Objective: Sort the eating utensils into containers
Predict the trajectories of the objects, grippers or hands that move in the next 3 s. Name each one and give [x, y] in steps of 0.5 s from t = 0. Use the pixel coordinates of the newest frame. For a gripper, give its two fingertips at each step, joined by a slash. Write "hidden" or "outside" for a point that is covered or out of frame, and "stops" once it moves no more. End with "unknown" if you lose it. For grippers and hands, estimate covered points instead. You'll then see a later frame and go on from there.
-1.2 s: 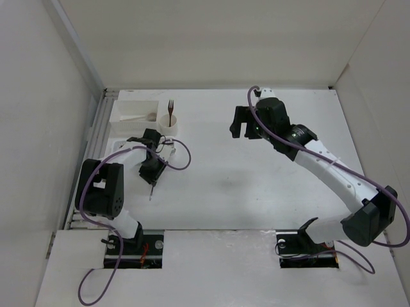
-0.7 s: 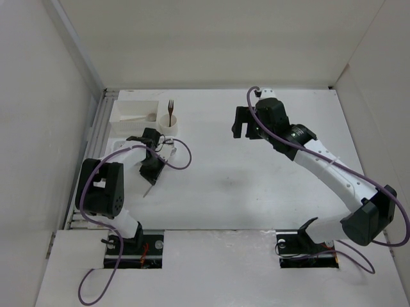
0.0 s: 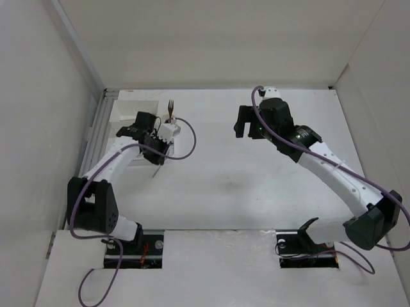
silver fork: [161, 162] [168, 115] [167, 106] [173, 114] stops
robot's left gripper: [163, 163]/[164, 163] [170, 105]/[171, 106] [168, 100]/[169, 101] [161, 103]/[171, 106] [113, 71]/[135, 70] [36, 134]/[61, 119] [53, 157]/[76, 139]
robot's right gripper: [236, 126]/[257, 126] [234, 120]/[255, 119] [238, 106]/[259, 106] [238, 106]/[259, 106] [255, 101]/[276, 102] [317, 94]/[341, 104] [313, 107]/[337, 117]

